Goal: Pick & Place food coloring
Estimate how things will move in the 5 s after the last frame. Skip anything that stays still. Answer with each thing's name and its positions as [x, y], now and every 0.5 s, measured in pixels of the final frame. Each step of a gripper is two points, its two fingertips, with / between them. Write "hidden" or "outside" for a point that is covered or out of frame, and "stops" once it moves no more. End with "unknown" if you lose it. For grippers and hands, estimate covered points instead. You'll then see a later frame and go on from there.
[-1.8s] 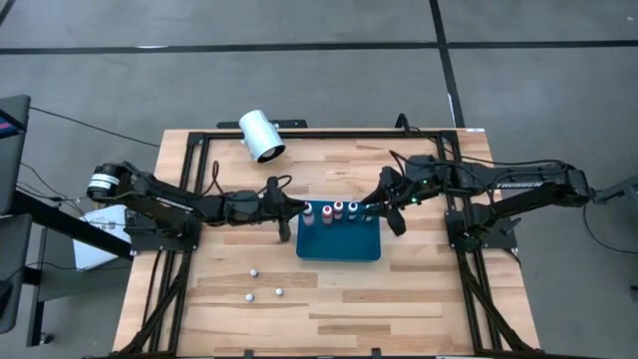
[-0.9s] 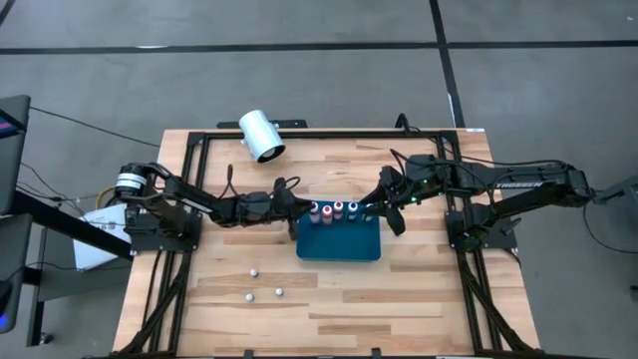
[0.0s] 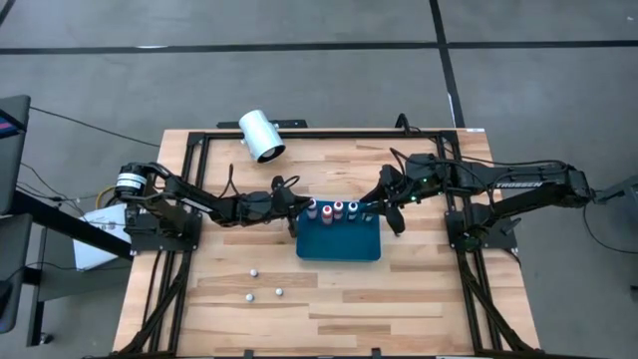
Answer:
robot's left gripper: [313, 199]/[313, 201] [317, 201]/[317, 203] [315, 201]/[317, 206] [315, 198]/[318, 206] [299, 187]/[302, 197] [262, 180]/[266, 188] [256, 192]/[260, 199] [253, 195]/[258, 201] stops
robot's right gripper: [360, 210]/[360, 202] [360, 210]/[360, 202] [360, 210]/[360, 203] [360, 210]/[360, 203] [371, 217]/[371, 210] [393, 210]/[393, 202] [412, 223]/[413, 216] [411, 235]/[413, 229] [407, 239]/[410, 231] [401, 237]/[408, 226] [397, 236]/[403, 225]

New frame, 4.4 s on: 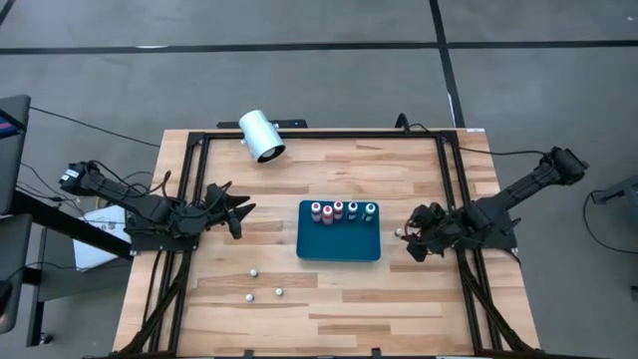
robot's right gripper: [402, 237]/[408, 226] [396, 236]/[403, 225] [394, 237]/[400, 226] [395, 235]/[400, 228] [392, 232]/[394, 228] [391, 228]/[393, 225] [377, 223]/[378, 220] [357, 231]/[358, 227] [359, 233]/[360, 230] stops

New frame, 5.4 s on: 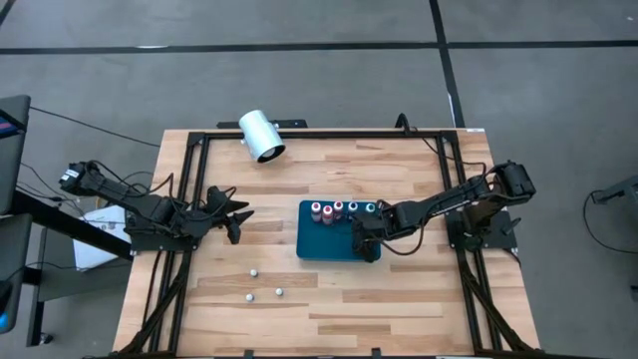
robot's left gripper: [250, 204]/[254, 211] [250, 204]/[254, 211] [250, 204]/[254, 211] [250, 204]/[254, 211] [250, 204]/[254, 211] [251, 205]/[255, 213] [251, 206]/[255, 213] [252, 205]/[256, 212] [256, 209]/[259, 216] [259, 213]/[261, 220] [245, 242]/[248, 247]
robot's right gripper: [362, 234]/[364, 230] [362, 235]/[364, 231] [361, 237]/[365, 229] [361, 237]/[365, 228] [359, 231]/[362, 223] [371, 224]/[373, 217] [391, 223]/[393, 216] stops

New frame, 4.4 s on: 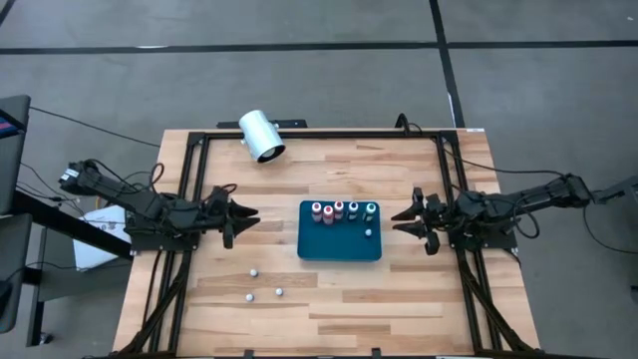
robot's left gripper: [259, 211]/[261, 218] [248, 235]/[251, 241] [243, 262]/[248, 265] [245, 265]/[251, 270] [246, 264]/[255, 271] [248, 266]/[257, 274] [250, 271]/[259, 279] [252, 271]/[260, 277] [254, 273]/[258, 276] [253, 272]/[256, 274] [262, 252]/[265, 254]

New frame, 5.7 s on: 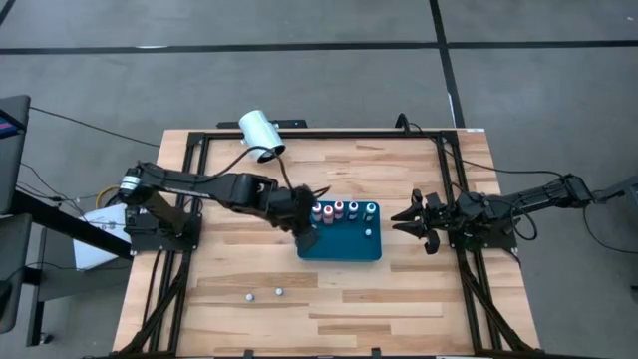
robot's left gripper: [312, 225]/[314, 228] [332, 227]/[334, 230] [315, 230]/[316, 234] [308, 231]/[309, 234] [308, 229]/[308, 232] [308, 228]/[309, 233] [308, 231]/[309, 236] [308, 231]/[309, 238] [305, 224]/[307, 232] [282, 230]/[284, 239] [265, 256]/[270, 264]

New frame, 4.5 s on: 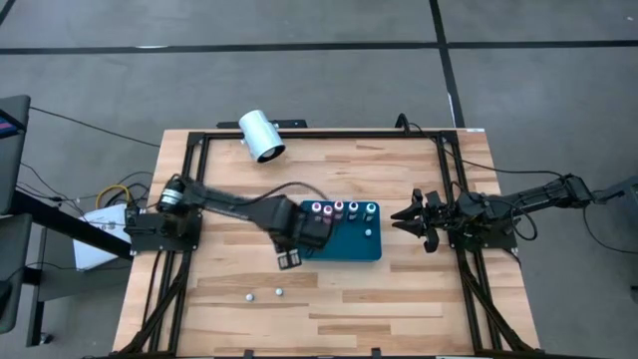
robot's left gripper: [282, 230]/[284, 239] [265, 256]/[270, 264] [254, 283]/[259, 290] [243, 291]/[248, 299] [237, 288]/[242, 295] [243, 296]/[247, 303] [243, 294]/[250, 305] [245, 292]/[254, 302] [242, 290]/[251, 300] [244, 289]/[252, 297] [248, 291]/[251, 294]

